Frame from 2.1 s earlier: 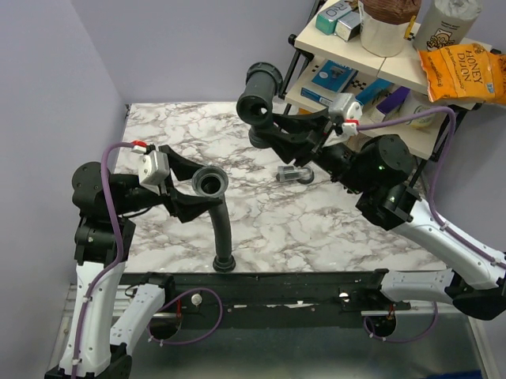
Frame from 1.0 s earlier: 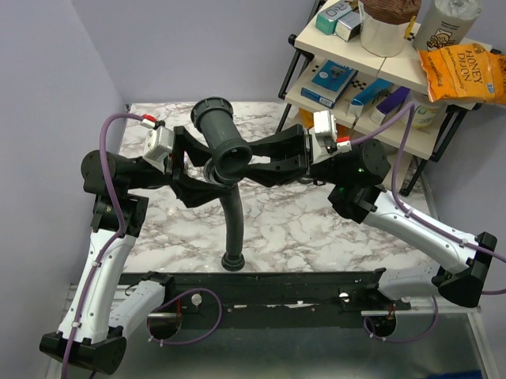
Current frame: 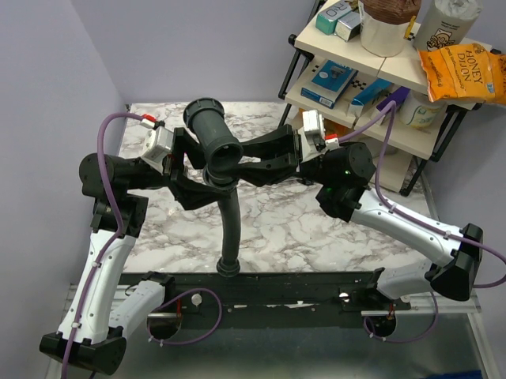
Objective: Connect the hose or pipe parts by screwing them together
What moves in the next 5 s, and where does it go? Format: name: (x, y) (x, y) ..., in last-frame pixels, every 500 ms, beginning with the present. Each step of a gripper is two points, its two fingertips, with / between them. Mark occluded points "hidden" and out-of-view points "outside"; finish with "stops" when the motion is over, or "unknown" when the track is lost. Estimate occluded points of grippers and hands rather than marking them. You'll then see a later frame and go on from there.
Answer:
grey T-shaped pipe fitting: (214, 140) (214, 141) (224, 138) (227, 133) (221, 129) (218, 143) (225, 137) stops
grey corrugated hose: (229, 217) (227, 220) (222, 217) (220, 216) (224, 219) (221, 222) (228, 212) (222, 219) (225, 217) (222, 214) (221, 209)
robot's left gripper: (232, 164)/(231, 192) (232, 166)/(231, 194) (231, 164)/(231, 191) (227, 156)/(230, 181) (227, 166)/(231, 193) (230, 168)/(234, 193) (231, 164)/(234, 188) (231, 165)/(234, 190) (232, 166)/(234, 190) (231, 164)/(235, 189) (228, 159)/(234, 183)
robot's right gripper: (224, 163)/(224, 147) (223, 164)/(223, 148) (227, 165)/(227, 150) (235, 160)/(237, 146) (227, 154)/(229, 141) (223, 169)/(223, 157) (228, 166)/(227, 154) (229, 163)/(229, 151) stops

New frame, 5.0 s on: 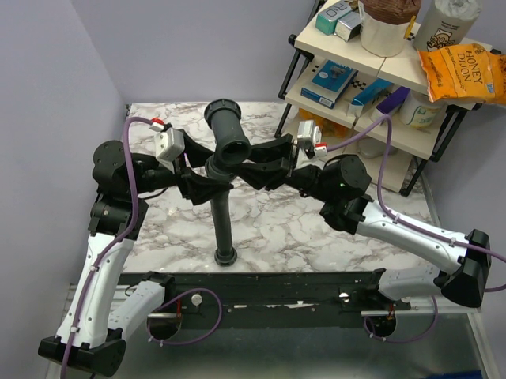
grey T-shaped pipe fitting: (227, 137) (221, 136) (218, 133) (212, 130) (214, 130) (216, 130) (214, 128) (217, 132) (221, 137) stops
robot's left gripper: (228, 158)/(234, 183) (227, 157)/(234, 181) (225, 154)/(233, 177) (221, 151)/(232, 172) (221, 152)/(232, 173) (220, 150)/(231, 173) (220, 148)/(230, 171) (223, 152)/(232, 176) (228, 162)/(234, 186) stops
robot's right gripper: (227, 162)/(231, 149) (222, 161)/(228, 148) (217, 161)/(225, 148) (209, 156)/(220, 145) (206, 162)/(223, 144) (209, 167)/(227, 146) (224, 180)/(239, 154) (265, 111)/(265, 111) (253, 107)/(253, 107) (247, 117)/(247, 117) (249, 127)/(249, 127)

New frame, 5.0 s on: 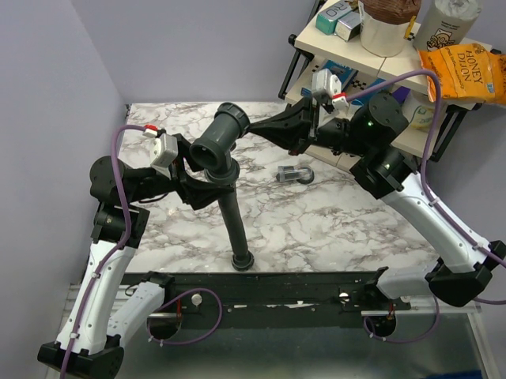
grey T-shaped pipe fitting: (220, 138) (220, 138) (221, 138) (221, 138) (221, 138) (222, 138) (222, 138) (223, 144) (224, 148) (225, 144) (226, 140)
grey corrugated hose: (230, 212) (229, 212) (229, 213) (229, 213) (229, 213) (228, 213) (227, 213) (228, 218) (230, 223) (230, 218) (231, 214)
robot's left gripper: (228, 161)/(234, 186) (228, 161)/(234, 186) (229, 162)/(234, 187) (229, 162)/(234, 187) (229, 162)/(234, 187) (227, 160)/(234, 184) (227, 159)/(234, 182) (231, 171)/(234, 197) (232, 170)/(234, 196) (234, 167)/(236, 191) (233, 162)/(237, 186)
robot's right gripper: (249, 127)/(249, 127) (250, 122)/(250, 122) (258, 143)/(257, 121) (251, 144)/(246, 118) (252, 142)/(247, 123) (255, 147)/(251, 133) (259, 134)/(259, 133) (253, 117)/(253, 117) (256, 127)/(256, 127) (253, 128)/(253, 128) (254, 133)/(254, 133)

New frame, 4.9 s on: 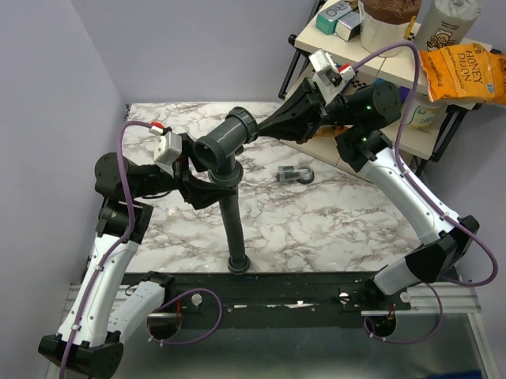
grey T-shaped pipe fitting: (225, 141) (227, 139) (226, 133) (230, 136) (241, 146) (245, 150) (250, 149) (253, 154) (248, 181) (245, 177) (248, 185)
grey corrugated hose: (231, 215) (232, 211) (229, 204) (227, 205) (226, 211) (223, 213) (214, 202) (202, 193) (188, 208) (174, 209) (176, 215)
robot's left gripper: (233, 163)/(236, 188) (232, 160)/(237, 183) (227, 152)/(236, 173) (226, 154)/(235, 175) (232, 160)/(239, 183) (233, 163)/(239, 187) (231, 150)/(238, 175) (221, 152)/(229, 178) (213, 171)/(219, 194) (211, 171)/(219, 194) (216, 176)/(223, 199)
robot's right gripper: (253, 131)/(253, 131) (258, 138)/(258, 138) (258, 151)/(258, 151) (263, 165)/(258, 141) (272, 138)/(276, 82) (244, 158)/(243, 117) (244, 153)/(243, 126) (246, 161)/(250, 141) (242, 179)/(251, 170) (242, 172)/(249, 173) (245, 180)/(254, 184)

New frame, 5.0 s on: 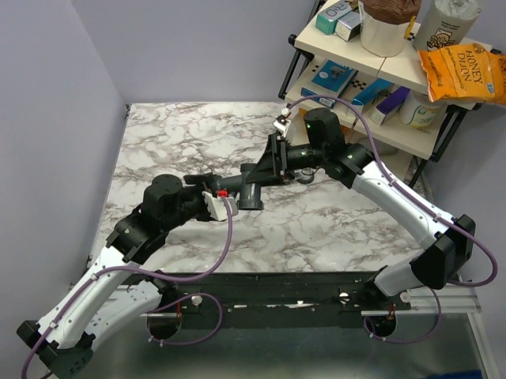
grey T-shaped pipe fitting: (248, 186) (258, 193) (264, 201) (272, 206) (273, 207) (273, 208) (265, 199) (255, 185) (252, 182) (251, 181) (252, 171)
grey corrugated hose: (176, 215) (180, 217) (196, 220) (206, 223) (205, 224) (202, 224) (194, 222) (185, 220) (181, 220) (181, 221) (186, 214)
robot's left gripper: (216, 176)/(223, 199) (232, 178)/(237, 202) (243, 190)/(247, 216) (254, 196)/(253, 223) (254, 198)/(251, 224) (252, 198)/(250, 224) (243, 196)/(244, 222) (230, 182)/(238, 207) (228, 185)/(235, 210) (223, 187)/(230, 210) (226, 183)/(234, 205)
robot's right gripper: (245, 180)/(254, 184) (249, 168)/(262, 176) (292, 180)/(302, 143) (296, 199)/(298, 154) (287, 217)/(278, 176) (278, 220)/(270, 191) (265, 213)/(264, 185) (249, 192)/(257, 172) (252, 185)/(262, 173) (245, 184)/(254, 178) (248, 183)/(259, 177)

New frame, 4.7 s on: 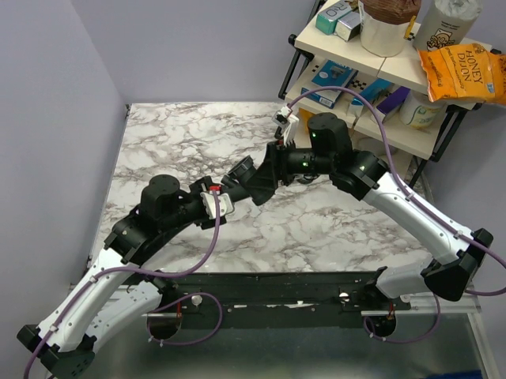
grey T-shaped pipe fitting: (250, 181) (253, 166) (258, 168) (264, 182) (266, 186) (262, 174) (262, 167) (258, 170) (264, 183) (269, 194) (274, 200)
grey corrugated hose: (181, 221) (189, 211) (198, 212) (208, 219) (217, 222) (224, 218) (227, 216) (229, 214) (220, 220) (212, 224) (207, 226)
robot's left gripper: (223, 187)/(231, 209) (231, 173)/(240, 195) (231, 163)/(242, 186) (246, 182)/(250, 209) (253, 193)/(253, 221) (251, 179)/(254, 208) (250, 174)/(255, 202) (250, 173)/(256, 201) (251, 187)/(254, 215) (252, 194)/(252, 221) (255, 199)/(254, 225)
robot's right gripper: (245, 184)/(255, 178) (246, 194)/(260, 184) (268, 191)/(280, 170) (306, 196)/(319, 155) (303, 184)/(311, 142) (295, 170)/(295, 170) (283, 174)/(283, 174) (275, 180)/(275, 180) (297, 128)/(297, 128) (260, 154)/(260, 154) (257, 173)/(257, 173)

